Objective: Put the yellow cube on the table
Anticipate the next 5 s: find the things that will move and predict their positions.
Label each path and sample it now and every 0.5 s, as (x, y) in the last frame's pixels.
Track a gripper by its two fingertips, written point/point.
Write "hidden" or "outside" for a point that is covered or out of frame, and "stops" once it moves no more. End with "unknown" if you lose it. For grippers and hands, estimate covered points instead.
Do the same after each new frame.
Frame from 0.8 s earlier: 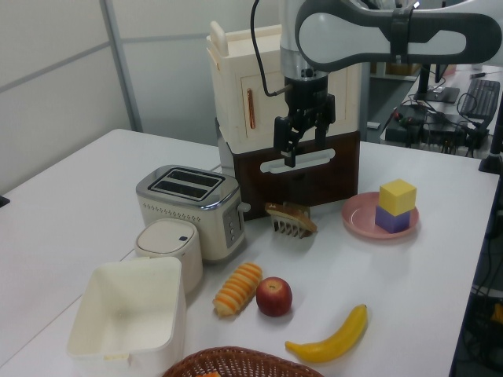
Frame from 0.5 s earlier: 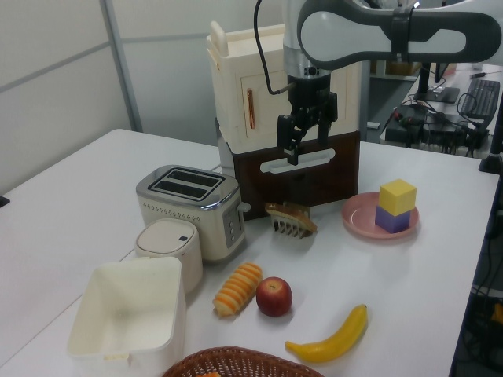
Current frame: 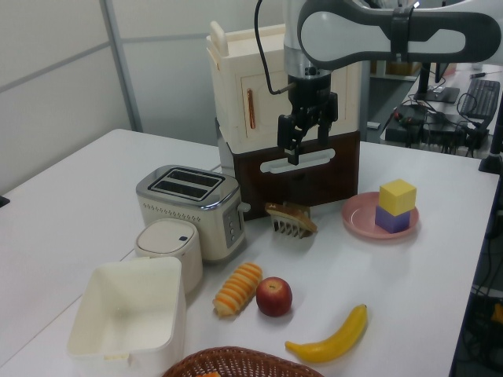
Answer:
yellow cube: (397, 197) (397, 197) (397, 197) (397, 197) (397, 197) (397, 197) (396, 198) (386, 197) (352, 203) (319, 223) (315, 235)
gripper: (322, 145)/(295, 163) (370, 130)/(340, 143) (380, 161)/(350, 171) (405, 171)/(376, 180) (414, 177)/(385, 188) (413, 180)/(385, 191) (410, 188)/(385, 199) (403, 190)/(386, 199) (358, 195)/(342, 204) (322, 210)/(306, 220) (316, 202)/(290, 218)

